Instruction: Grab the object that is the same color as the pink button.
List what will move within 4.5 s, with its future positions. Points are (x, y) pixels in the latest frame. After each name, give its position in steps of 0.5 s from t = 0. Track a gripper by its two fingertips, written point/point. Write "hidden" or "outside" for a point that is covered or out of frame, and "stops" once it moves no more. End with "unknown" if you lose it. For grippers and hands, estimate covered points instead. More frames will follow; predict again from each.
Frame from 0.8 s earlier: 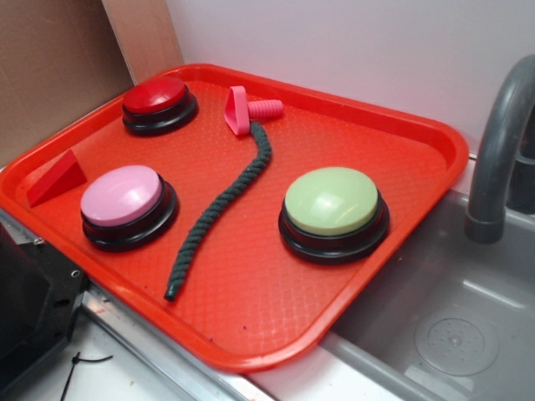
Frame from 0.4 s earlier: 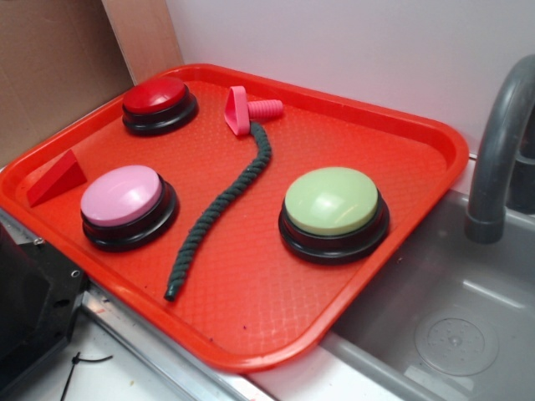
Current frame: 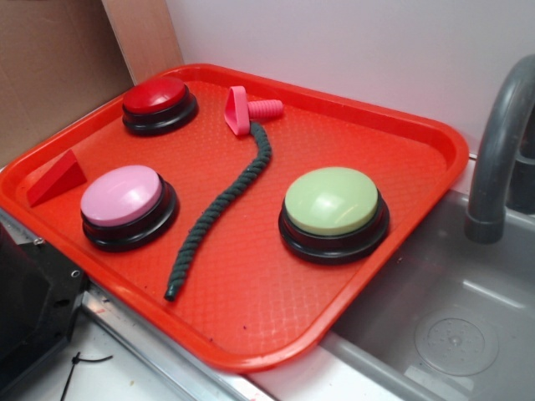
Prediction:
pink plastic toy bolt: (249, 110) (249, 110) (249, 110) (249, 110) (249, 110) (249, 110) (246, 108) (238, 104) (211, 89) (130, 33)
robot's right gripper: outside outside (65, 43)/(139, 19) (130, 80)/(191, 56) (177, 95)/(234, 73) (205, 112)/(259, 91) (217, 114)/(260, 99) (227, 111)/(250, 104) (201, 84)/(226, 82) (107, 8)/(124, 9)

